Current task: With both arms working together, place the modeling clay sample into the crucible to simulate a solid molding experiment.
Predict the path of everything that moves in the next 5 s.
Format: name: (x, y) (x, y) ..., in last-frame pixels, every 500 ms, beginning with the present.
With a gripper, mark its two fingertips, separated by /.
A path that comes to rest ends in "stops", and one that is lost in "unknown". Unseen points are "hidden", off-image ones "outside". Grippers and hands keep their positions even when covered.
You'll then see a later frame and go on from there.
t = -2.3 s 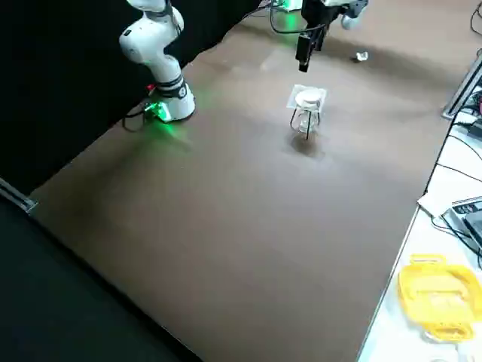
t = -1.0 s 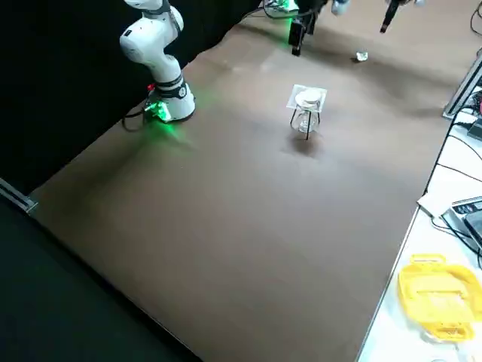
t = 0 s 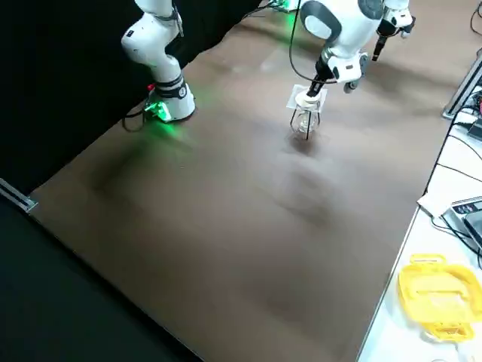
robot's left gripper: (375, 59)/(379, 49) (369, 62)/(373, 51) (366, 64)/(369, 55) (364, 63)/(366, 56) (362, 61)/(365, 55) (360, 61)/(363, 55) (361, 60)/(362, 56) (362, 56)/(364, 52) (369, 42)/(370, 38) (366, 29)/(367, 27) (365, 25)/(365, 23)
robot's right gripper: (310, 96)/(315, 85) (308, 96)/(312, 89) (306, 97)/(310, 91) (304, 100)/(307, 94) (304, 100)/(305, 98) (305, 99)/(305, 99) (308, 88)/(309, 88) (325, 62)/(325, 61) (336, 59)/(337, 59) (344, 55)/(344, 54) (343, 50)/(344, 49)

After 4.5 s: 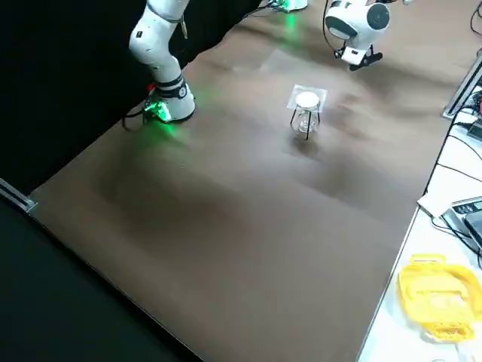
white modeling clay piece: hidden hidden hidden hidden hidden hidden hidden (340, 54) (331, 66) (316, 89) (310, 95)
robot's left gripper: (367, 30)/(367, 27) (365, 25)/(365, 23) (363, 33)/(363, 31) (356, 40)/(356, 37) (356, 40)/(356, 37) (360, 38)/(359, 35) (367, 38)/(363, 34) (393, 20)/(386, 15) outside outside outside
robot's right gripper: (344, 55)/(344, 55) (343, 50)/(343, 49) (344, 48)/(345, 48) (346, 45)/(347, 44) (346, 45)/(347, 45) (347, 46)/(348, 45) (348, 46)/(349, 45) (343, 56)/(343, 56) (329, 67)/(330, 66) (315, 93)/(315, 92) (307, 100)/(308, 99)

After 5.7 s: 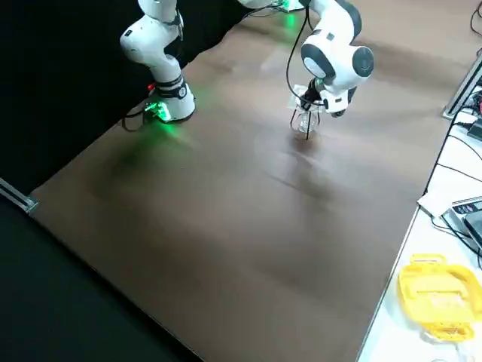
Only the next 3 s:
robot's right gripper: (303, 100)/(303, 99) (301, 102)/(304, 97) (302, 106)/(309, 90) (302, 103)/(310, 87) (309, 100)/(317, 83) (316, 88)/(326, 65) (306, 59)/(318, 37)

